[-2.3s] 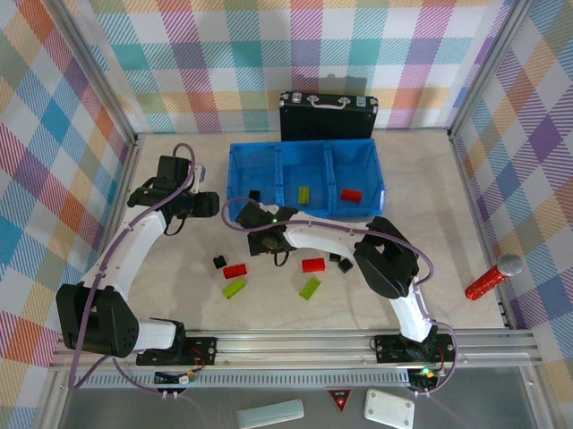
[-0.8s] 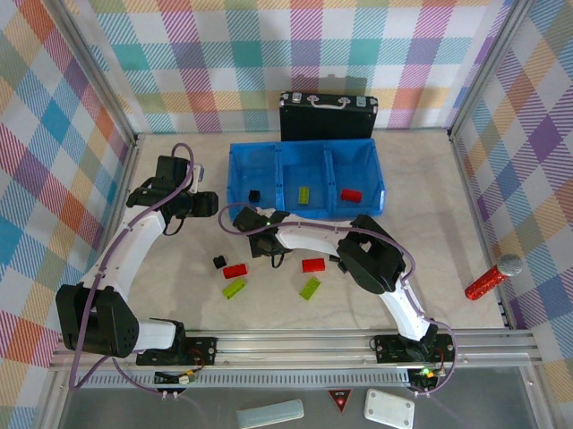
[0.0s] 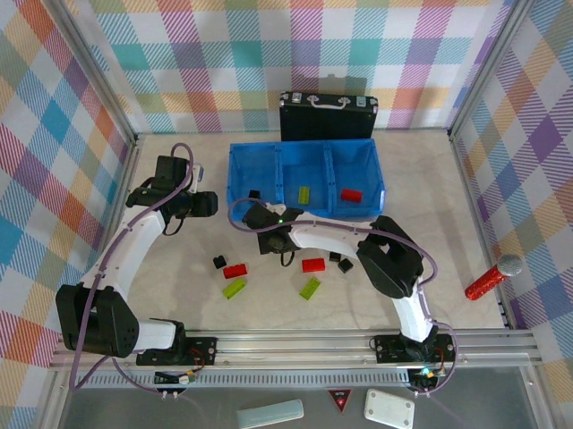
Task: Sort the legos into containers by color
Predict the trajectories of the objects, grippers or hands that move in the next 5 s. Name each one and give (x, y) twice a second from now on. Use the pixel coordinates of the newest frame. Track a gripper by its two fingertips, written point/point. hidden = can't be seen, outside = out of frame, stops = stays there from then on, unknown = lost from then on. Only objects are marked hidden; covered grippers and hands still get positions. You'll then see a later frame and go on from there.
robot's left gripper: (191, 204)/(211, 203) (192, 204)/(212, 204) (192, 204)/(211, 204) (192, 204)/(211, 204) (191, 204)/(211, 203) (191, 204)/(211, 203) (191, 204)/(211, 203) (191, 204)/(211, 203) (194, 206)/(213, 205) (203, 211)/(222, 209) (204, 245)/(222, 242)
robot's right gripper: (269, 243)/(290, 240) (285, 239)/(306, 236) (297, 217)/(318, 216) (297, 187)/(316, 187) (292, 173)/(310, 173) (295, 182)/(313, 182) (294, 184)/(313, 184) (294, 179)/(314, 179) (296, 174)/(317, 173) (309, 201)/(330, 200) (324, 222)/(346, 222)

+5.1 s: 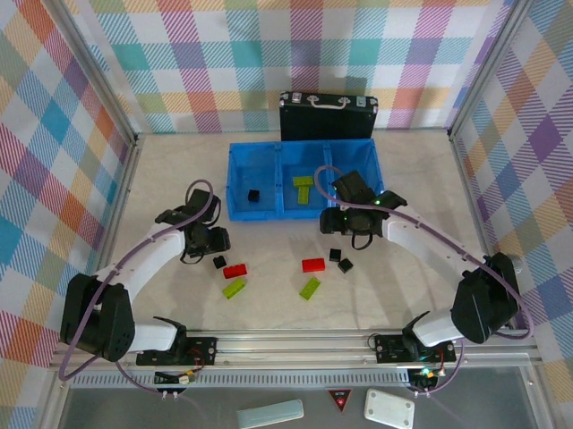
black lego brick: (219, 262) (219, 262) (219, 262) (219, 262) hidden hidden hidden hidden hidden (265, 196) (264, 196)
robot's left gripper: (205, 249)/(223, 245) (210, 261)/(227, 257) (214, 262)/(226, 259) (215, 262)/(225, 259) (216, 252)/(226, 250) (224, 223)/(234, 221) (243, 208)/(252, 207) (256, 201)/(265, 201) (261, 193)/(269, 193) stops
robot's right gripper: (326, 225)/(348, 225) (327, 226)/(349, 227) (327, 226)/(349, 227) (327, 226)/(349, 227) (328, 226)/(350, 227) (333, 228)/(355, 229) (340, 230)/(362, 232) stops

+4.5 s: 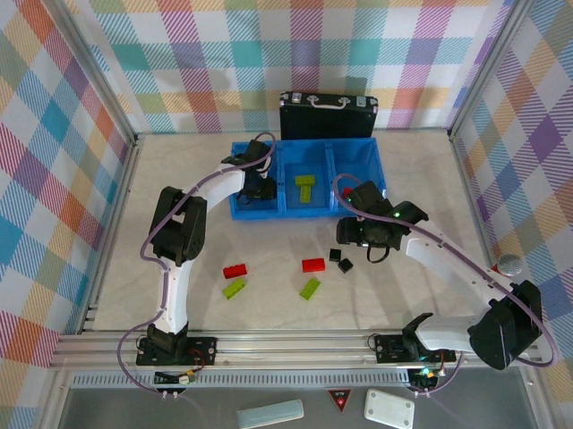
red lego brick: (313, 265) (313, 265) (313, 265) (313, 265) (313, 265) (313, 265) (312, 265) (311, 265) (311, 263) (318, 252) (339, 226)
robot's left gripper: (261, 193)/(271, 194) (259, 192)/(271, 193) (255, 181)/(268, 182) (242, 197)/(256, 197) (222, 210)/(238, 212) (209, 219)/(225, 223) (206, 215)/(222, 219) stops
robot's right gripper: (344, 235)/(366, 236) (342, 232)/(364, 233) (340, 233)/(362, 234) (335, 243)/(356, 243) (315, 255)/(338, 254) (303, 261)/(328, 259) (299, 264)/(324, 263) (300, 263)/(322, 263) (301, 263)/(321, 263) (302, 251)/(323, 250) (336, 220)/(358, 222)

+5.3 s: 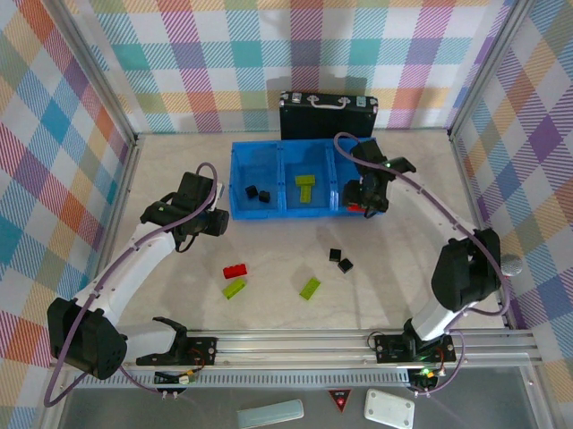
red lego brick: (358, 206) (355, 180) stops
robot's left gripper: (204, 216)/(220, 219) (202, 214)/(219, 218) (202, 214)/(218, 217) (201, 214)/(218, 218) (201, 214)/(218, 218) (202, 214)/(218, 218) (203, 216)/(220, 219) (209, 231)/(230, 231) (210, 265)/(240, 260) (212, 285)/(240, 272) (218, 289)/(243, 274)
robot's right gripper: (350, 202)/(371, 205) (348, 176)/(367, 179) (346, 174)/(363, 176) (345, 179)/(362, 182) (344, 179)/(363, 181) (344, 174)/(365, 178) (348, 163)/(370, 166) (341, 188)/(363, 191) (345, 210)/(368, 213) (341, 209)/(363, 212) (340, 209)/(362, 211)

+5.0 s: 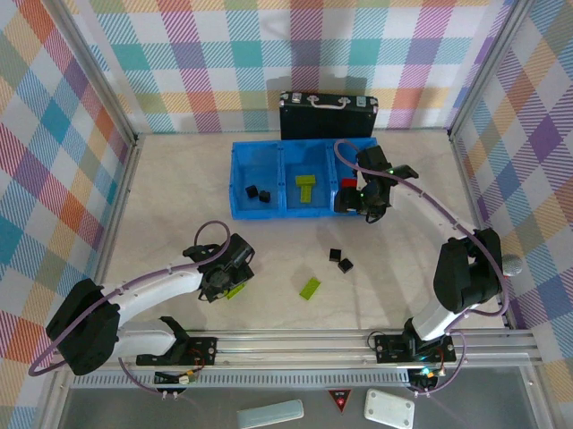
green lego brick: (234, 288) hidden hidden hidden hidden hidden hidden (314, 204) (311, 193) (316, 193) (317, 195)
robot's left gripper: (218, 289)/(243, 274) (221, 294)/(242, 281) (224, 293)/(241, 282) (237, 277)/(255, 269) (260, 256)/(279, 252) (294, 233)/(309, 243) (307, 215)/(315, 228) (312, 199)/(314, 214) (310, 183)/(312, 198) (317, 183)/(318, 199) (319, 181)/(321, 202)
robot's right gripper: (340, 209)/(362, 211) (340, 209)/(362, 211) (341, 208)/(362, 211) (345, 212)/(367, 214) (354, 217)/(378, 220) (365, 222)/(390, 225) (377, 223)/(403, 227) (389, 228)/(416, 233) (391, 231)/(419, 235) stops

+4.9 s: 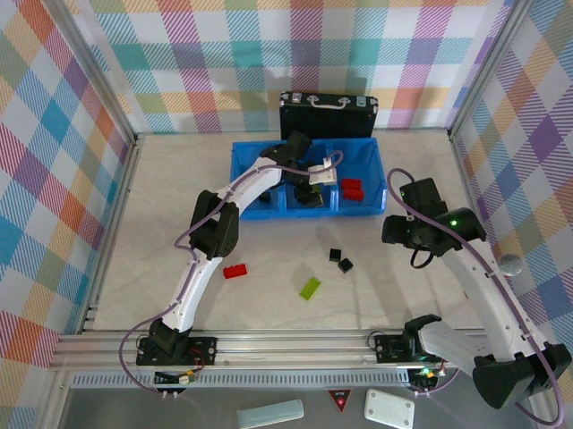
black lego brick: (335, 256) (335, 256) (335, 256) (335, 256) (335, 256) (335, 256) (335, 256) (335, 256) (333, 256) (328, 254) (316, 245)
robot's left gripper: (319, 181)/(321, 202) (318, 177)/(321, 199) (307, 168)/(318, 188) (274, 171)/(295, 185) (231, 189)/(257, 198) (192, 197)/(224, 203) (188, 207)/(218, 211) (190, 208)/(220, 212) stops
robot's right gripper: (392, 232)/(420, 236) (389, 232)/(416, 236) (382, 232)/(407, 236) (371, 231)/(394, 235) (349, 238)/(371, 240) (332, 241)/(352, 242) (325, 246)/(344, 248) (327, 252)/(342, 254) (327, 252)/(339, 253) (325, 250)/(336, 251) (299, 235)/(310, 234)

